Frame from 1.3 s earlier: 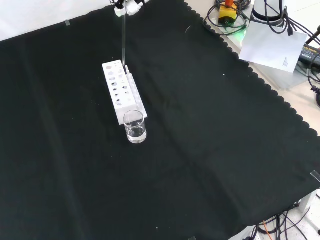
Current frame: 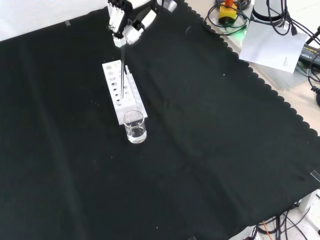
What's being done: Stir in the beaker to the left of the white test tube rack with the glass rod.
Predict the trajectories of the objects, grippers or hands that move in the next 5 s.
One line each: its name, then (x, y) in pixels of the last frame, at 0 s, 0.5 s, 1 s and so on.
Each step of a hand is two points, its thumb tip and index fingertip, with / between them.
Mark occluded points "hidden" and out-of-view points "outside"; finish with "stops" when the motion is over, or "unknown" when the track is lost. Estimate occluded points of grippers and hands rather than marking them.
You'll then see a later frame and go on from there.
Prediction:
glass rod: (123, 65) (128, 80) (128, 90) (130, 97) (132, 104) (129, 107) (130, 106) (134, 104) (130, 109) (129, 105) (134, 106)
white robot hand: (127, 40)/(120, 43) (132, 56)/(125, 60) (131, 66)/(125, 71) (132, 75)/(126, 80) (134, 84)/(127, 89) (130, 88)/(124, 93) (131, 86)/(125, 91) (135, 85)/(129, 90) (131, 91)/(125, 95) (130, 86)/(124, 91) (136, 88)/(130, 93)

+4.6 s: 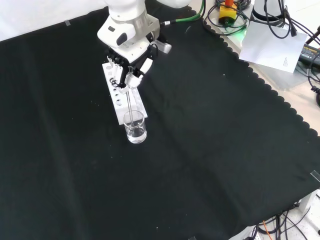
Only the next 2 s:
glass rod: (130, 104) (135, 107) (135, 105) (134, 105) (134, 108)
white robot hand: (130, 85)/(124, 90) (138, 89)/(131, 94) (137, 86)/(130, 90) (136, 86)/(130, 90) (136, 91)/(130, 95)

